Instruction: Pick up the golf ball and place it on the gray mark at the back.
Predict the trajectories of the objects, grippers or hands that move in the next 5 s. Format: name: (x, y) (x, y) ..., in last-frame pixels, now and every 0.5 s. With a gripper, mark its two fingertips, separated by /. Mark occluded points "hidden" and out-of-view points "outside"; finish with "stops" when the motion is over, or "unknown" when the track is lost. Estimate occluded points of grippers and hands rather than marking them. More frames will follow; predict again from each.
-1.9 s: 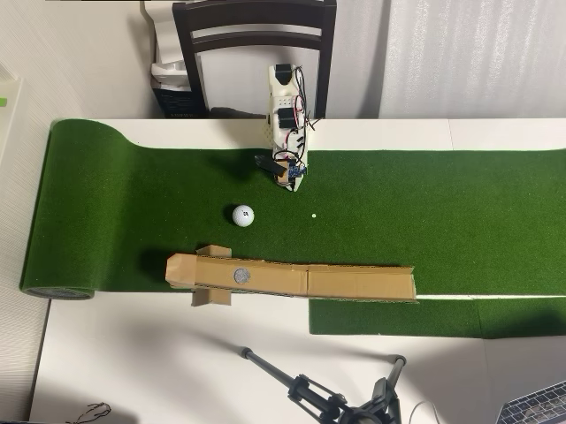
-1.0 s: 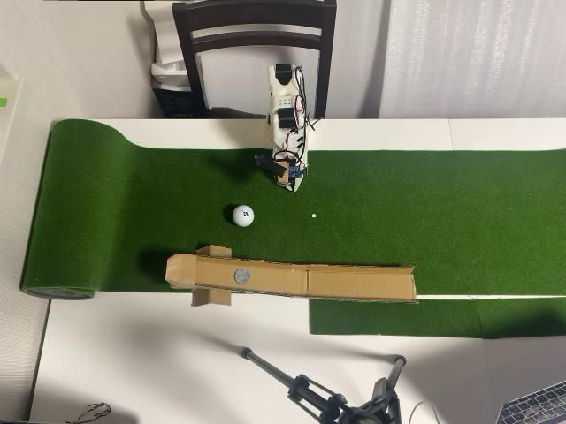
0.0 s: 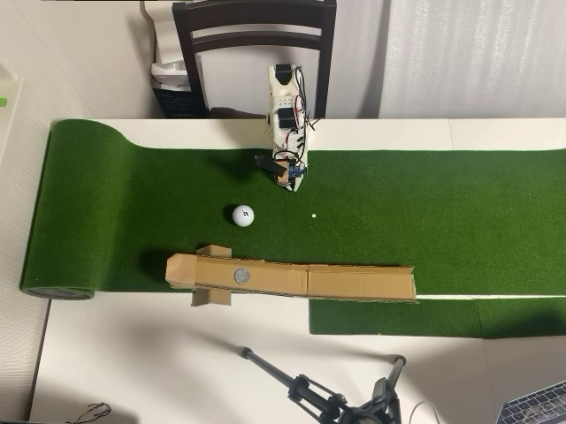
gripper: (291, 197)/(291, 197) (291, 197)/(291, 197) (291, 196)/(293, 188) (283, 187)/(288, 176) (275, 189)/(281, 182) (277, 205)/(284, 184) (275, 206)/(280, 182) (260, 210)/(267, 185) (259, 222)/(264, 195) (260, 226)/(263, 198) (247, 231)/(252, 203)

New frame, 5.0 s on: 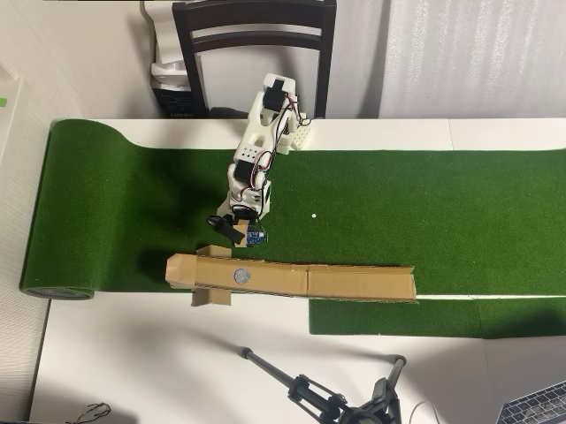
gripper: (247, 231)/(252, 203) (253, 232)/(256, 204) (254, 232)/(256, 203) (256, 232)/(257, 203) (253, 234)/(255, 205) (251, 234)/(253, 204) (252, 233)/(253, 203) (254, 228)/(255, 199) (254, 229)/(255, 205) (254, 229)/(255, 210) (251, 239)/(251, 220)

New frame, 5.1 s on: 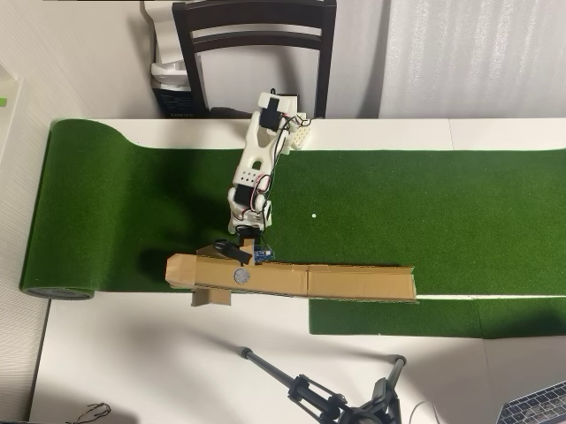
white golf ball: hidden (236, 225) (233, 237) (232, 253) (237, 261) (242, 267) (246, 271) (247, 272) (247, 272) (247, 272) (257, 276)
gripper: (251, 242)/(252, 223) (244, 237)/(245, 219) (237, 253)/(237, 238) (238, 272)/(238, 256) (239, 273)/(240, 257) (247, 282)/(247, 268) (253, 287)/(252, 271) (253, 287)/(253, 271) (253, 287)/(253, 271) (253, 287)/(253, 269) (253, 286)/(252, 266)

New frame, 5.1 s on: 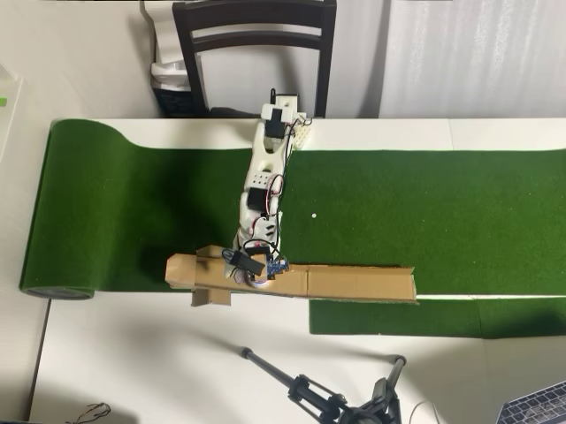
white golf ball: (259, 276) (405, 287) hidden hidden hidden hidden hidden hidden hidden hidden hidden
gripper: (253, 286)/(252, 265) (253, 286)/(252, 263) (254, 283)/(249, 252) (257, 270)/(254, 236) (261, 236)/(260, 201) (267, 186)/(269, 163) (273, 171)/(278, 156) (272, 179)/(276, 172) (273, 197)/(276, 183) (274, 199)/(278, 182) (279, 200)/(283, 185)

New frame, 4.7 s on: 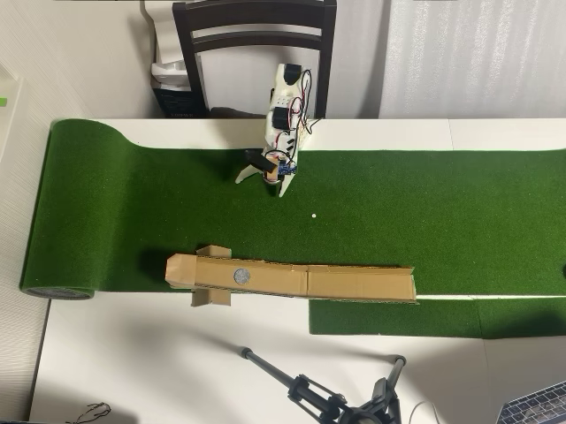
gripper: (275, 198)/(280, 181) (279, 201)/(282, 190) (279, 200)/(279, 200) stops

